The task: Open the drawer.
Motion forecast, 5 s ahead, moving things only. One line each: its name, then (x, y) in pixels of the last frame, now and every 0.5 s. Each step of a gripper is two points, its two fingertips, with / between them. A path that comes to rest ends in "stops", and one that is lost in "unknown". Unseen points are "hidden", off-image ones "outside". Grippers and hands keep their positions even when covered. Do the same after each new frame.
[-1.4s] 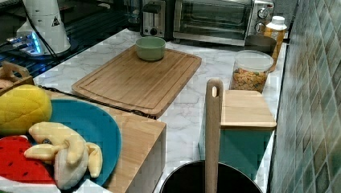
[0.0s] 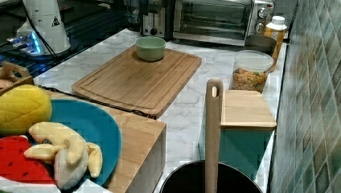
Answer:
black robot gripper: (133, 18)/(156, 13) (130, 31)/(153, 23) (122, 51)/(143, 40) (113, 73)/(131, 59) (101, 94)/(121, 76) (94, 102)/(117, 85) (91, 102)/(116, 87) (87, 101)/(115, 90) (88, 107)/(117, 99) (90, 114)/(120, 107) (92, 114)/(121, 107)

